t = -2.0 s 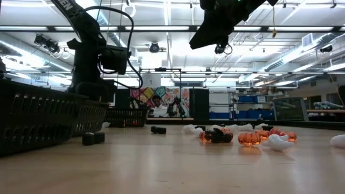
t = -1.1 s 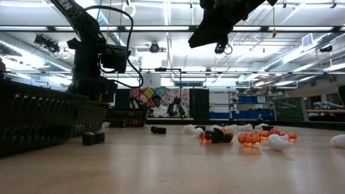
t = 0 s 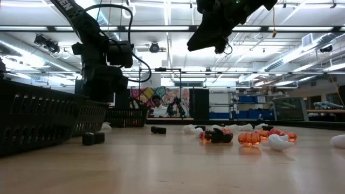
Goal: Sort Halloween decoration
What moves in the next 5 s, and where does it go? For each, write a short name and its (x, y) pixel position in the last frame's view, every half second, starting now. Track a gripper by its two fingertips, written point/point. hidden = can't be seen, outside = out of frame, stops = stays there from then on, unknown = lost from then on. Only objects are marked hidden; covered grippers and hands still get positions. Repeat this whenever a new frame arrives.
black cat figurine: (158, 130) (158, 130) (158, 130) (158, 130) (158, 130) (158, 130) (158, 130) (158, 130) (158, 130) (161, 125) (165, 119)
robot's left gripper: (101, 121)/(102, 120) (104, 122)/(104, 120) (120, 108)/(119, 105) (116, 114)/(114, 111) (111, 125)/(109, 125) (110, 127)/(108, 126) (111, 124)/(110, 122) (123, 107)/(123, 103) (118, 79)/(118, 73) (105, 78)/(106, 71) (102, 76)/(105, 68)
robot's right gripper: (187, 47)/(188, 50) (188, 46)/(189, 50) (186, 44)/(188, 48) (183, 40)/(185, 45) (182, 39)/(184, 43) (182, 38)/(184, 43) (182, 39)/(184, 43) (164, 84)/(167, 90) (152, 123)/(154, 123) (161, 137)/(161, 136) (165, 130)/(165, 130)

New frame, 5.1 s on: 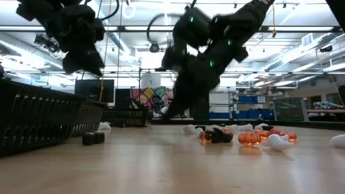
black cat figurine: (165, 118) (112, 29) (37, 38) (22, 84) hidden hidden hidden hidden hidden hidden hidden
white ghost figurine: (218, 128) (218, 128) (218, 128) (218, 128) (218, 128) (218, 128) (218, 128) (217, 128) (217, 128) (210, 122) (193, 105)
robot's left gripper: (103, 74)/(105, 65) (113, 54)/(117, 44) (101, 28)/(103, 18) (98, 26)/(100, 16) (99, 27)/(100, 16) (100, 29)/(102, 19) (106, 38)/(109, 30) stops
robot's right gripper: (162, 119)/(162, 119) (119, 28)/(119, 29) (53, 40)/(54, 41) (27, 88)/(30, 90) (64, 56)/(67, 65) (175, 87)/(175, 90) (205, 113)/(204, 114) (213, 121)/(208, 121) (217, 135)/(213, 133) (216, 135)/(214, 134) (195, 115)/(194, 115)

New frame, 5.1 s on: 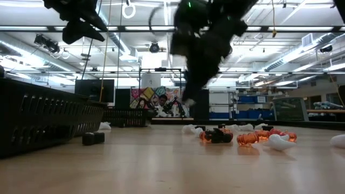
white ghost figurine: (189, 102) (138, 58) (93, 60) (58, 74) hidden hidden hidden hidden hidden hidden hidden
robot's left gripper: (104, 40)/(106, 31) (82, 32)/(78, 18) (55, 47)/(50, 35) (50, 54)/(48, 44) (55, 55)/(55, 46) (59, 55)/(59, 47) (57, 55)/(56, 46) (63, 51)/(61, 43) (89, 42)/(92, 35) (97, 40)/(102, 34) (98, 40)/(102, 35)
robot's right gripper: (182, 100)/(181, 102) (139, 46)/(140, 49) (76, 44)/(79, 48) (55, 85)/(60, 88) (68, 99)/(74, 102) (90, 70)/(97, 75) (139, 109)/(147, 111) (177, 106)/(182, 107) (224, 115)/(231, 115) (236, 118)/(245, 118) (239, 130)/(246, 129)

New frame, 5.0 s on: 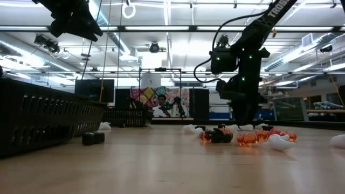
robot's left gripper: (98, 40)/(102, 35) (98, 40)/(102, 35) (98, 40)/(102, 35) (98, 40)/(102, 34) (97, 40)/(102, 35) (93, 46)/(98, 40) (85, 53)/(89, 47) (85, 53)/(89, 47) stops
robot's right gripper: (239, 130)/(246, 129) (242, 130)/(244, 130) (230, 124)/(230, 125) (183, 91)/(184, 92) (131, 57)/(131, 58) (56, 16)/(57, 18) (41, 69)/(42, 70) (42, 71)/(51, 82) (115, 83)/(121, 91) (104, 105)/(119, 112) (82, 141)/(104, 138)

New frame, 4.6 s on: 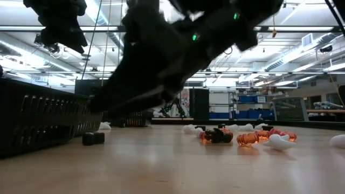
black cat figurine: (93, 138) (92, 138) (78, 137) stops
robot's right gripper: (93, 113)/(111, 119) (84, 144)/(104, 140) (94, 144)/(101, 143) (90, 140)/(98, 142) (101, 111)/(113, 119) (239, 80)/(232, 89) (255, 95)/(242, 107) (246, 126)/(240, 125) (248, 139)/(242, 137) (248, 150)/(243, 147) (252, 152)/(249, 151)

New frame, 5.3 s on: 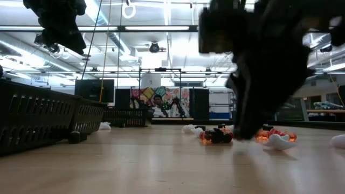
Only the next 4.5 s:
translucent orange pumpkin: (242, 134) (206, 118) (171, 102) (149, 88) (140, 90) hidden hidden hidden hidden hidden
robot's left gripper: (83, 53)/(85, 48) (83, 53)/(85, 48) (84, 53)/(86, 48) (87, 54)/(92, 51) (94, 54)/(100, 51) stops
robot's right gripper: (241, 139)/(236, 139) (172, 100)/(174, 103) (150, 95)/(153, 98) (143, 86)/(146, 89) (135, 84)/(138, 86) (131, 104)/(135, 106) (133, 88)/(138, 91) (154, 84)/(157, 88) (232, 97)/(230, 104) (261, 123)/(256, 125)

